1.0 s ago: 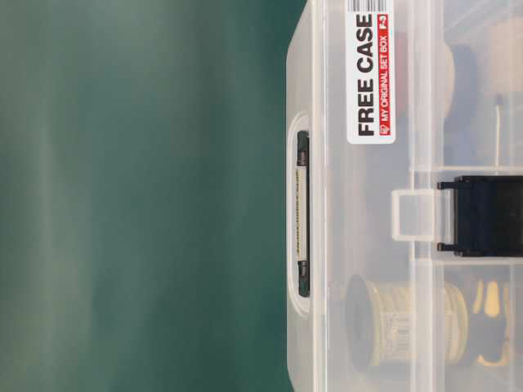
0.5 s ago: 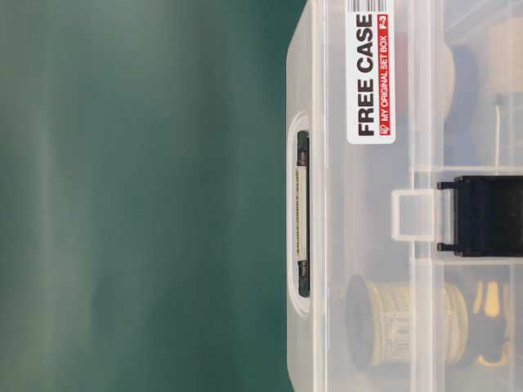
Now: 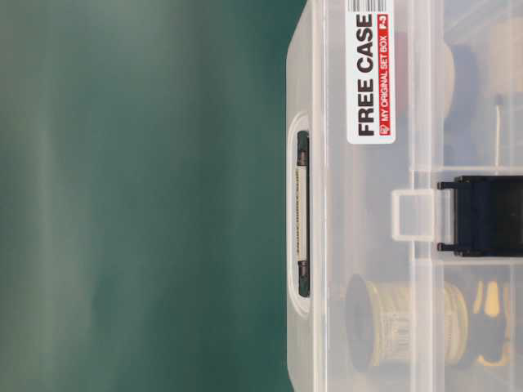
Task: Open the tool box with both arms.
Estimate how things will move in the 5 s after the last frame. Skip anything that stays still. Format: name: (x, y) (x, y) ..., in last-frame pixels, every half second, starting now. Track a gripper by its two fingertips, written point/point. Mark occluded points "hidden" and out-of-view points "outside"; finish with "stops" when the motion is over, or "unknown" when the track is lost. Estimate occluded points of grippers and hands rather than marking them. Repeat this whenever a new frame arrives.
translucent plastic toolbox lid: (360, 203) (360, 203) (360, 201) (347, 201) (300, 200) (273, 201) (261, 204) (257, 206) (258, 208) stops
right gripper: outside outside (307, 3)/(301, 1) (304, 4)/(298, 2) outside outside outside (248, 13)/(235, 11) (248, 27)/(235, 26) (248, 41)/(235, 40) (243, 47)/(231, 47)

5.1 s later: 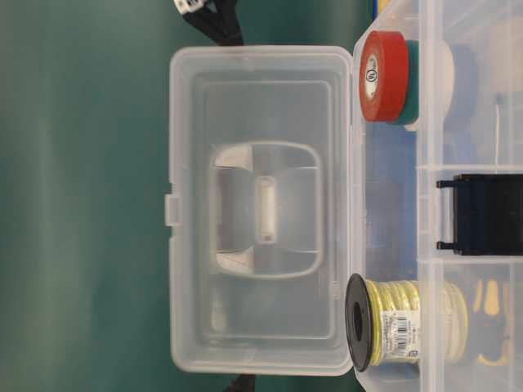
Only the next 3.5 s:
translucent plastic toolbox lid: (261, 210) (284, 210) stops
right gripper: (241, 47)/(229, 47) (226, 2)/(220, 3) (238, 17)/(230, 20) (247, 15)/(239, 20) outside outside outside outside

